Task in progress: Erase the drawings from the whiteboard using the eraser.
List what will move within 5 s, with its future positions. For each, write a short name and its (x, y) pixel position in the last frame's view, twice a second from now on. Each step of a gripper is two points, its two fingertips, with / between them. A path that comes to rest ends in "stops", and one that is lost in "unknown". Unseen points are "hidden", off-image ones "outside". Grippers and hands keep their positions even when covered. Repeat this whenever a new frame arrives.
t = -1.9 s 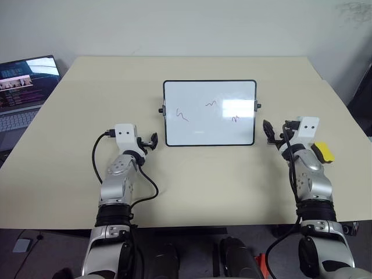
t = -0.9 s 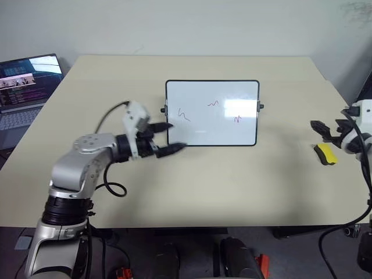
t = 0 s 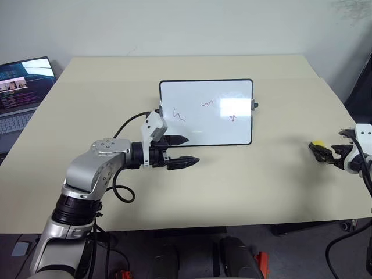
yellow and black eraser: (320, 151) (319, 150) (265, 102) (230, 93) (203, 96) (177, 100) (178, 108) (180, 116) (183, 112) (186, 125) (212, 123)
left gripper: (200, 159)/(189, 140) (198, 159)/(187, 140) (165, 155)/(150, 140) (160, 151)/(143, 136) (165, 146)/(147, 132) (169, 141)/(151, 127) (169, 143)/(150, 128) (169, 143)/(150, 128) (170, 143)/(152, 128) (169, 143)/(152, 128) (168, 142)/(152, 124)
right gripper: (309, 145)/(331, 146) (316, 149)/(326, 147) (261, 105)/(270, 101) (226, 97)/(235, 91) (200, 100)/(208, 94) (174, 103)/(181, 96) (175, 111)/(182, 104) (177, 119)/(184, 112) (181, 115)/(187, 108) (184, 128)/(190, 121) (209, 126)/(214, 118)

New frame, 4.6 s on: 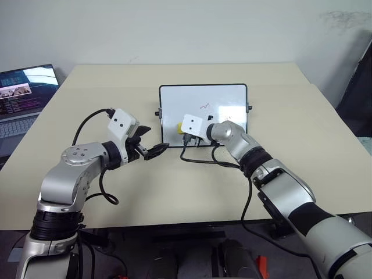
yellow and black eraser: (187, 129) (220, 121) (261, 110) (278, 108) (283, 105) (283, 96) (284, 96) (274, 85) (273, 84) (238, 88) (213, 91)
left gripper: (169, 144)/(152, 128) (168, 141)/(151, 123) (165, 139)/(150, 117) (163, 138)/(149, 116) (160, 137)/(146, 115) (165, 121)/(148, 98) (167, 115)/(149, 91) (169, 112)/(151, 88) (169, 112)/(151, 89) (169, 123)/(153, 101) (170, 131)/(155, 110)
right gripper: (185, 132)/(191, 124) (217, 124)/(222, 116) (257, 115)/(262, 106) (274, 113)/(279, 103) (280, 110)/(285, 100) (279, 101)/(286, 91) (279, 102)/(287, 92) (270, 90)/(278, 78) (269, 90)/(277, 78) (235, 92)/(241, 83) (210, 95)/(216, 87)

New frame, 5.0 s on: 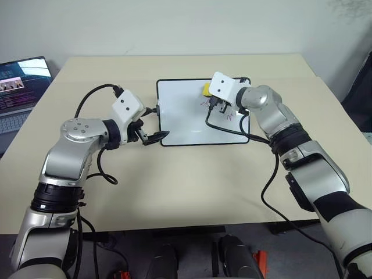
yellow and black eraser: (213, 91) (206, 106) (208, 102) (209, 100) (209, 97) (209, 95) (264, 107) (279, 111) (281, 115) (282, 113) (282, 102)
left gripper: (170, 131)/(155, 110) (171, 131)/(156, 110) (173, 130)/(158, 108) (172, 130)/(157, 108) (172, 130)/(156, 108) (171, 130)/(155, 108) (172, 137)/(159, 114) (168, 146)/(156, 123) (165, 148)/(154, 124) (164, 145)/(152, 122) (165, 135)/(151, 112)
right gripper: (210, 95)/(216, 87) (205, 110)/(209, 101) (206, 106)/(210, 98) (206, 103)/(211, 95) (206, 101)/(212, 93) (206, 99)/(212, 91) (261, 112)/(267, 102) (276, 116)/(281, 105) (277, 120)/(282, 109) (278, 119)/(284, 108) (278, 108)/(284, 96)

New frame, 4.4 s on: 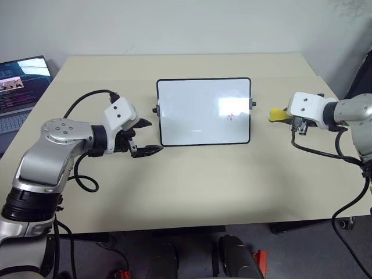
yellow and black eraser: (282, 116) (282, 104) (282, 93) (280, 88) (237, 107) (233, 116) (245, 118) (262, 123) (310, 144) (321, 155) (321, 156)
left gripper: (164, 147)/(152, 124) (165, 137)/(152, 114) (166, 127)/(151, 103) (168, 121)/(151, 97) (166, 127)/(151, 104) (166, 131)/(151, 109) (166, 132)/(151, 110) (171, 136)/(157, 113) (196, 151)/(186, 127) (203, 166)/(197, 140) (200, 165)/(194, 141)
right gripper: (278, 121)/(284, 110) (278, 110)/(284, 99) (277, 99)/(285, 88) (275, 94)/(283, 83) (235, 112)/(240, 102) (231, 121)/(235, 111) (243, 122)/(247, 113) (260, 127)/(264, 118) (306, 146)/(315, 141) (317, 154)/(327, 151) (317, 153)/(332, 135)

